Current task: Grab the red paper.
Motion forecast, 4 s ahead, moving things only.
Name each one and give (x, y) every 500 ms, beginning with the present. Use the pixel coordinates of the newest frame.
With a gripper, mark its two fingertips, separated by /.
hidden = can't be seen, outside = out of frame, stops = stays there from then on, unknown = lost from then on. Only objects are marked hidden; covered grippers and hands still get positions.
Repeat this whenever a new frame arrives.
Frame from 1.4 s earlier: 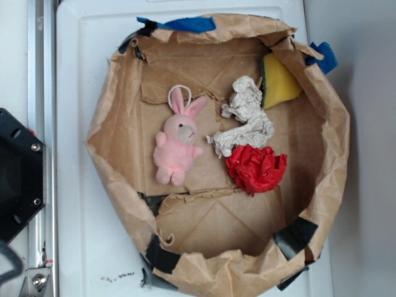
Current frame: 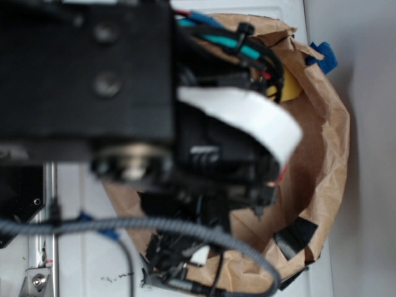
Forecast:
crumpled red paper: (256, 168) (256, 168) (256, 168) (256, 168) (256, 168) (257, 168) (264, 168) (268, 164) (257, 152)
black robot gripper: (181, 144)/(246, 155) (193, 130)/(257, 145) (206, 110)/(265, 127) (217, 113)/(271, 129) (226, 137)/(278, 151) (238, 158)/(281, 170) (252, 162)/(275, 169) (254, 152)/(276, 158) (244, 136)/(266, 143)

